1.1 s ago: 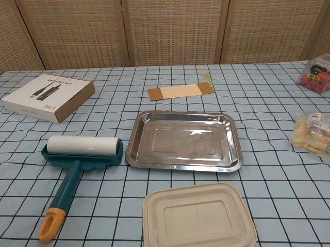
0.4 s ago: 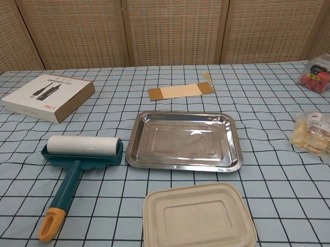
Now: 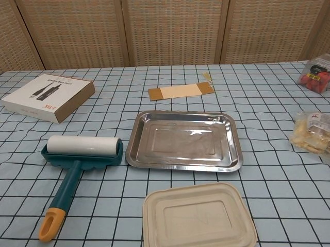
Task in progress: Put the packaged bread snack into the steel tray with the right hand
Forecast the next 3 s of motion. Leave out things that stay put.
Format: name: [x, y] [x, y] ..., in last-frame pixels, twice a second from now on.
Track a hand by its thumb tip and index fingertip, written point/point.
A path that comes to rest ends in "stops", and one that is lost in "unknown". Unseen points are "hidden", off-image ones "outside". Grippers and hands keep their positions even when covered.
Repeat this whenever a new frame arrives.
packaged bread snack: [315, 134] [315, 134] [312, 134] [295, 126] [246, 113] [189, 125] [175, 139]
right robot hand: outside [329, 144]/[301, 100] [316, 146]/[299, 111] [289, 132]/[289, 112] [238, 122]/[238, 101] [194, 127]/[183, 98] [224, 115]/[200, 68]

